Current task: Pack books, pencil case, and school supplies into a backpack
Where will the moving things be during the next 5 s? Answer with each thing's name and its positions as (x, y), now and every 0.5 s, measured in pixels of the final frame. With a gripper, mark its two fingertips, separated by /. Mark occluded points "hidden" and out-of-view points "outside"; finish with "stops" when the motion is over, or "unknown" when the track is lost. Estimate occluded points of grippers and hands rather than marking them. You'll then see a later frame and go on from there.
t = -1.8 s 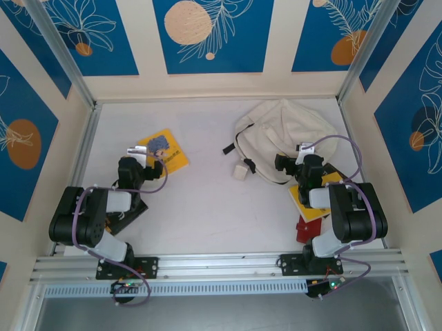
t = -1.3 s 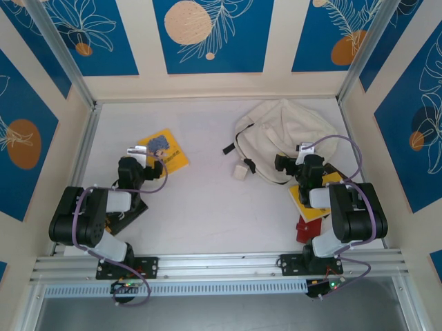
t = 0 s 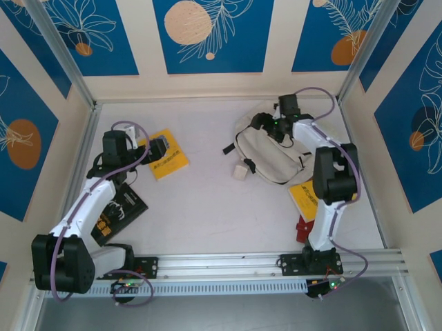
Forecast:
cream backpack: (286, 141) (270, 145) (239, 153) (225, 158) (223, 157) (210, 154) (203, 152) stops
yellow book with blue-haired figure: (164, 154) (164, 154) (160, 155) (155, 156) (155, 156) (148, 154) (141, 153) stops
robot's left gripper: (140, 147)/(161, 140) (144, 153)/(165, 146) (147, 155)/(164, 149) (180, 150)/(189, 148) (198, 167)/(206, 166) (180, 159)/(189, 158) (177, 154)/(188, 151) (212, 169)/(223, 167) (220, 167)/(225, 165) (221, 169)/(225, 167) (221, 169)/(221, 169)
robot's right gripper: (259, 123)/(275, 132) (226, 134)/(241, 140) (181, 158)/(192, 162) (213, 141)/(225, 147) (253, 157)/(265, 164) (236, 159)/(248, 166) (236, 152)/(247, 160) (241, 153)/(252, 162) (242, 155)/(252, 164) (236, 164)/(244, 170) (236, 164)/(243, 170)

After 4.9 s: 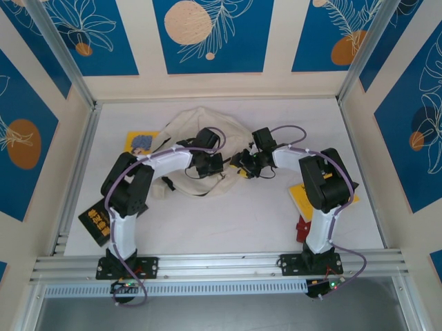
cream backpack: (203, 152) (202, 152) (202, 151) (206, 150) (209, 149) (209, 149) (209, 148) (208, 147) (207, 146) (209, 146) (215, 146)
robot's left gripper: (223, 168)/(223, 168) (211, 173)/(211, 173) (202, 178)/(202, 178) (230, 173)/(230, 173) (230, 174)/(230, 174) (228, 175)/(228, 175) (229, 175)/(229, 175) (222, 176)/(222, 176) (205, 175)/(205, 175) (192, 171)/(192, 171) (217, 172)/(217, 172)
robot's right gripper: (235, 163)/(243, 170) (239, 166)/(244, 170) (240, 164)/(246, 169) (245, 163)/(253, 171) (247, 170)/(254, 179) (242, 175)/(248, 182) (245, 179)/(247, 182) (245, 178)/(245, 178) (244, 177)/(245, 177) (252, 173)/(253, 173) (267, 155)/(277, 167)

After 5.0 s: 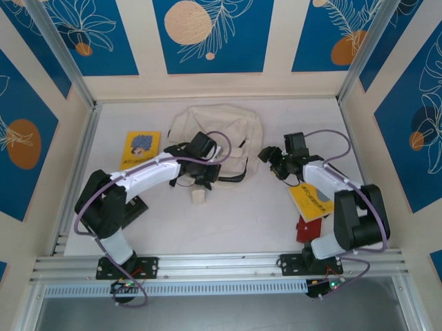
cream backpack: (215, 146) (223, 147) stops
robot's left gripper: (218, 172)/(218, 172) (245, 163)/(245, 163) (246, 164)/(246, 164) (242, 164)/(242, 164) (221, 167)/(221, 167) (197, 163)/(198, 163) (208, 162)/(208, 162) (198, 161)/(208, 162) (169, 170)/(183, 166) (167, 172)/(181, 167) (176, 176)/(189, 172)
robot's right gripper: (268, 155)/(278, 166) (268, 161)/(278, 179) (255, 158)/(259, 177) (251, 162)/(252, 169) (256, 170)/(256, 173) (261, 174)/(263, 177) (267, 163)/(276, 173) (241, 156)/(254, 162) (213, 166)/(225, 166) (210, 173)/(214, 173) (207, 168)/(207, 168)

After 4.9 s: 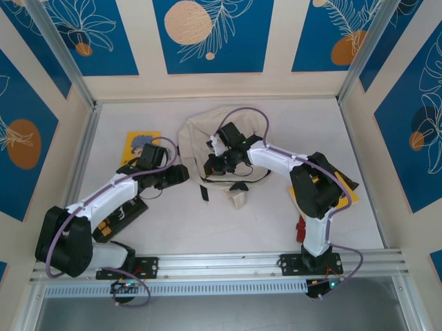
cream backpack: (225, 148) (225, 148) (225, 148) (225, 148) (221, 152) (219, 154) stops
robot's left gripper: (174, 175)/(187, 171) (189, 178)/(196, 174) (198, 178)/(203, 174) (203, 178)/(203, 178) (192, 183)/(194, 183) (184, 179)/(193, 173) (198, 175)/(203, 171) (200, 176)/(201, 175) (199, 178)/(199, 178) (197, 182)/(197, 182) (196, 187)/(197, 187)
robot's right gripper: (208, 170)/(209, 170) (204, 161)/(204, 161) (205, 150)/(206, 150) (210, 147)/(211, 148) (208, 149)/(208, 150) (194, 159)/(195, 159) (193, 158)/(194, 158) (195, 157)/(195, 158) (198, 158)/(198, 158) (195, 162)/(196, 162) (198, 149)/(199, 150)

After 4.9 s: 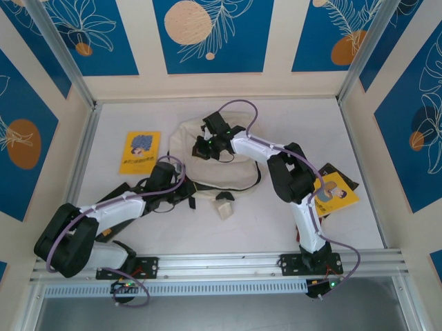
robot's left gripper: (197, 185)/(197, 185) (184, 183)/(191, 180) (179, 178)/(189, 174) (186, 173)/(188, 173) (187, 175)/(187, 175) (187, 175)/(188, 175) (187, 175)/(187, 175) (188, 172)/(188, 172) (187, 167)/(187, 167) (186, 164)/(186, 164) (187, 152)/(187, 152)
robot's right gripper: (197, 151)/(198, 151) (206, 154)/(213, 157) (210, 159)/(221, 163) (208, 163)/(219, 166) (198, 183)/(208, 184) (196, 184)/(203, 185) (198, 185)/(198, 185) (202, 188)/(202, 188) (206, 189)/(207, 189) (209, 192)/(209, 192) (210, 195)/(210, 195)

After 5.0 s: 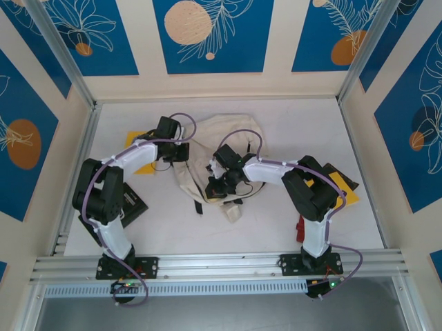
cream backpack: (220, 159) (219, 157) (218, 154) (217, 154) (218, 141) (218, 136) stops
black book with orange title: (113, 214) (113, 214) (113, 214) (113, 214) (113, 214) (113, 214) (113, 214) (116, 214) (130, 210) (144, 206) (155, 203)
robot's left gripper: (187, 151)/(187, 151) (177, 145)/(188, 143) (173, 152)/(183, 149) (199, 173)/(206, 172) (202, 162)/(210, 161) (194, 151)/(207, 150) (139, 171)/(162, 164) (128, 190)/(149, 180) (138, 189)/(157, 181) (179, 193)/(199, 188) (134, 180)/(155, 168)
robot's right gripper: (210, 195)/(210, 195) (204, 187)/(204, 187) (202, 167)/(212, 170) (230, 172)/(241, 176) (232, 157)/(242, 163) (233, 148)/(249, 155) (227, 152)/(247, 159) (221, 156)/(241, 162) (221, 155)/(241, 161) (226, 152)/(245, 159) (192, 162)/(210, 162)

